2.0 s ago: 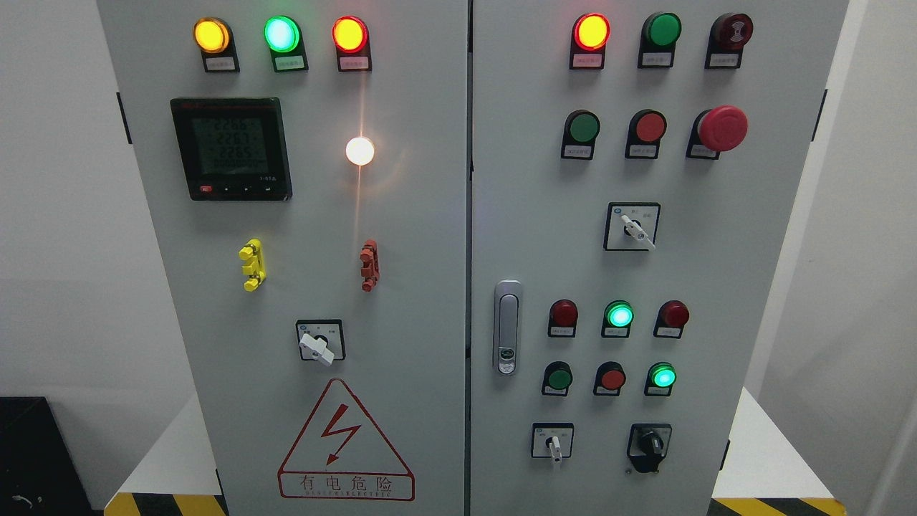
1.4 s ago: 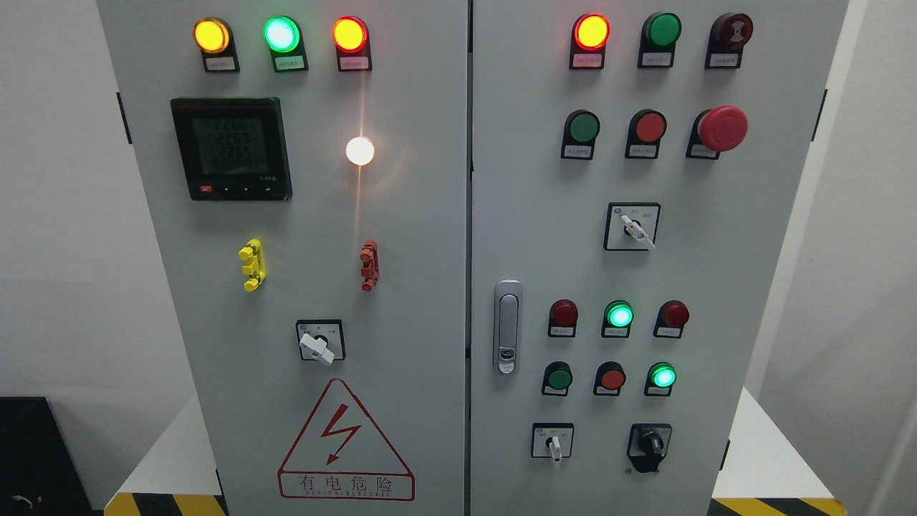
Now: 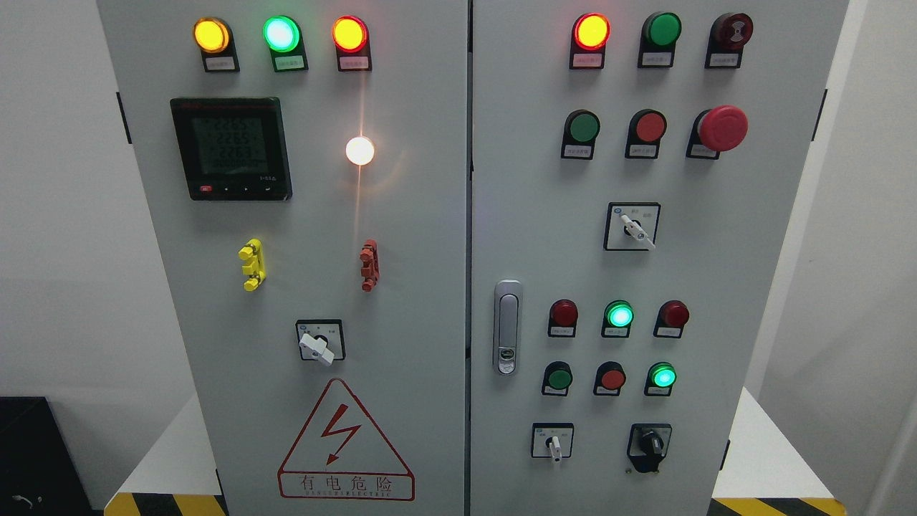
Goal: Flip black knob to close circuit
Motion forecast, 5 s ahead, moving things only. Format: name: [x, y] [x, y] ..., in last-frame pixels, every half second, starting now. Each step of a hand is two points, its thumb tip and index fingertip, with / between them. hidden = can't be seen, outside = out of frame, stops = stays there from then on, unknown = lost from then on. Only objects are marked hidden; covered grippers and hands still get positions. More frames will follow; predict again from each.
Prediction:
right robot hand: outside outside outside outside outside outside outside outside [618, 506]/[667, 504] [620, 485]/[672, 484] [625, 469]/[679, 467]

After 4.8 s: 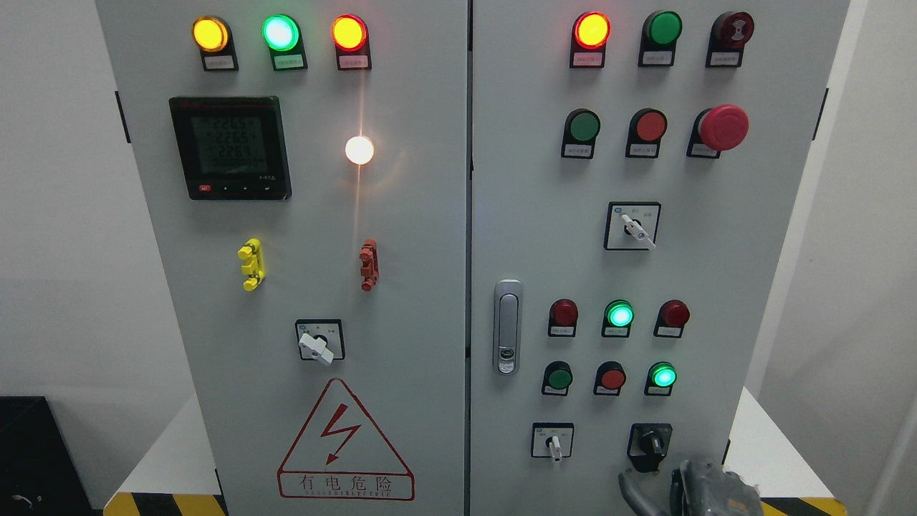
right robot hand: [623, 473]/[676, 472] [628, 463]/[682, 460] [631, 460]/[684, 457] [634, 455]/[687, 456] [636, 456]/[692, 458] [638, 460]/[693, 460] [638, 460]/[693, 460] [639, 460]/[696, 460] [646, 462]/[702, 459] [653, 464]/[708, 459] [657, 464]/[712, 458]

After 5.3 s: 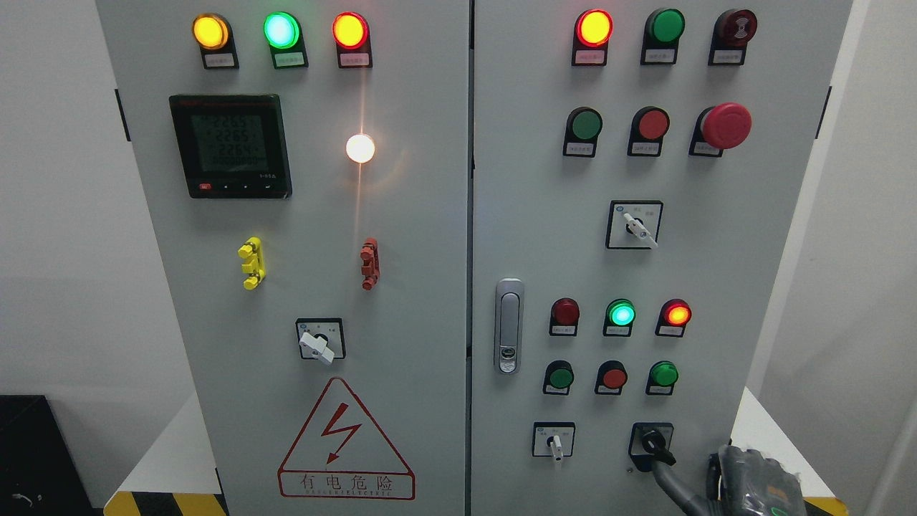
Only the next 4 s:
right robot hand: [659, 464]/[715, 457] [655, 462]/[711, 456] [650, 459]/[707, 454] [645, 460]/[701, 456] [638, 466]/[691, 464] [632, 472]/[680, 471] [641, 483]/[688, 486] [660, 499]/[708, 507] [679, 506]/[725, 515]

